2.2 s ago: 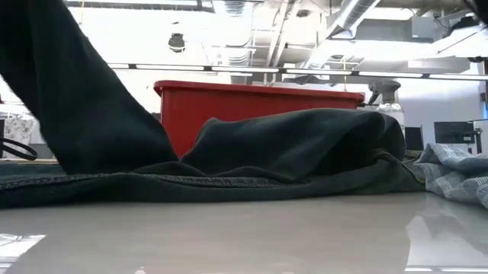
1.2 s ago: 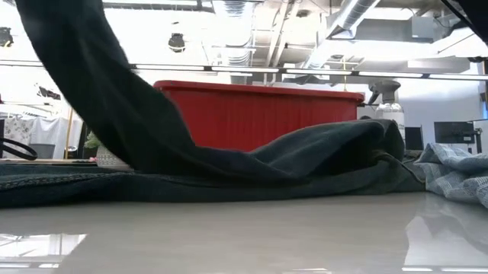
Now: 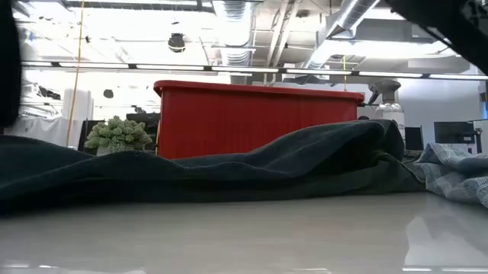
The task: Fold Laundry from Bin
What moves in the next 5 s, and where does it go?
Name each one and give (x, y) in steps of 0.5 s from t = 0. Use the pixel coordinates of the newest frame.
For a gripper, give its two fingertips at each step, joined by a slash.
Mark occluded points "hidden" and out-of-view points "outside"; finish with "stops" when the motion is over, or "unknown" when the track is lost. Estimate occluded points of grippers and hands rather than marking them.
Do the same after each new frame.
robot's left gripper: outside (74, 14)/outside (44, 92)/(34, 84) outside outside outside outside outside outside outside outside

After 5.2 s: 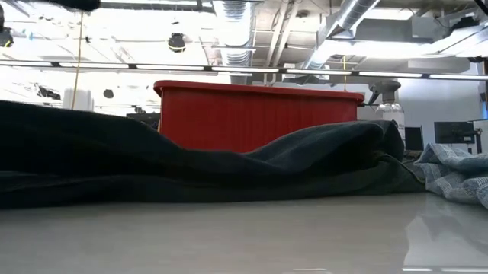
dark blue jeans: (192, 162) (191, 161) (191, 155) (198, 150) (203, 148) (204, 147) (202, 150) (196, 156) (188, 164) (184, 168) (194, 174)
robot's right gripper: outside (244, 1)/(266, 21) (260, 16)/(283, 30) (273, 22)/(295, 34) (269, 28)/(293, 38) (258, 59)/(284, 67) (245, 119)/(264, 120) (235, 132)/(253, 134) (229, 131)/(248, 134) (174, 121)/(193, 127) (170, 123)/(187, 128)

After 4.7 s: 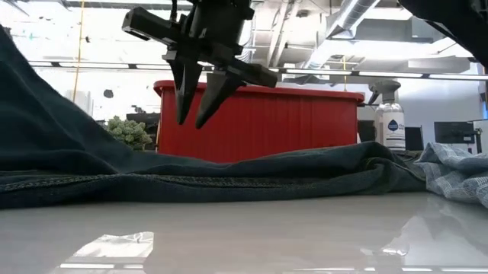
dark blue jeans: (183, 169) (202, 177) stops
robot's right gripper: (177, 124)/(194, 129) (136, 106)/(153, 114) (32, 74)/(55, 94) outside/(32, 131) (22, 134)/(69, 166) (13, 124)/(60, 156) outside/(16, 182) outside outside outside outside

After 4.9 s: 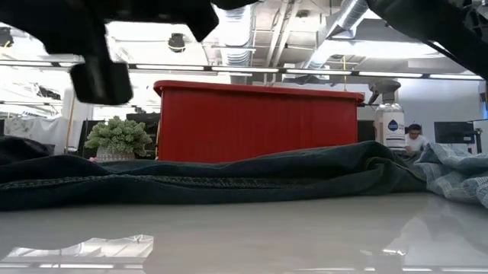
robot's left gripper: outside outside outside outside outside outside outside outside outside (25, 50)/outside (61, 108)/(37, 92)
robot's right gripper: outside (60, 3)/(80, 34) (38, 85)/(64, 100) (41, 169)/(71, 168) (61, 167)/(71, 166) (48, 114)/(48, 114) (38, 86)/(77, 114) outside outside outside outside

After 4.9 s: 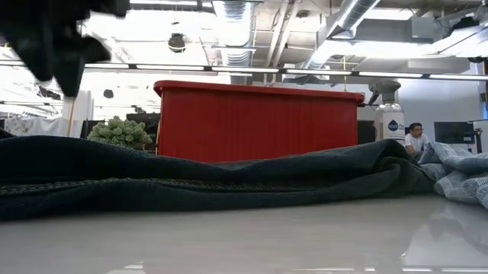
dark blue jeans: (198, 180) (198, 180) (198, 180) (189, 172) (192, 157) (197, 141) (202, 131) (203, 148) (204, 164) (204, 174) (204, 174)
robot's left gripper: (72, 95)/(48, 81) (42, 147)/(14, 134) outside outside outside outside (249, 7)/(249, 7) (261, 102)/(261, 102) (234, 119)/(235, 105) (206, 52)/(203, 29) outside
robot's right gripper: outside outside outside outside outside outside outside outside outside (270, 33)/(288, 40) (133, 13)/(141, 24)

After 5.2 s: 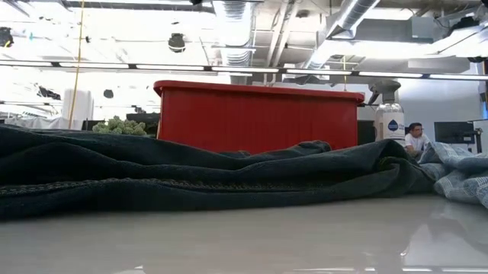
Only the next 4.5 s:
dark blue jeans: (204, 174) (204, 174) (204, 174) (204, 174) (204, 174) (198, 169) (180, 154) (185, 163) (192, 168) (197, 171)
robot's right gripper: outside outside outside outside outside outside outside outside outside (56, 168)/(69, 167)

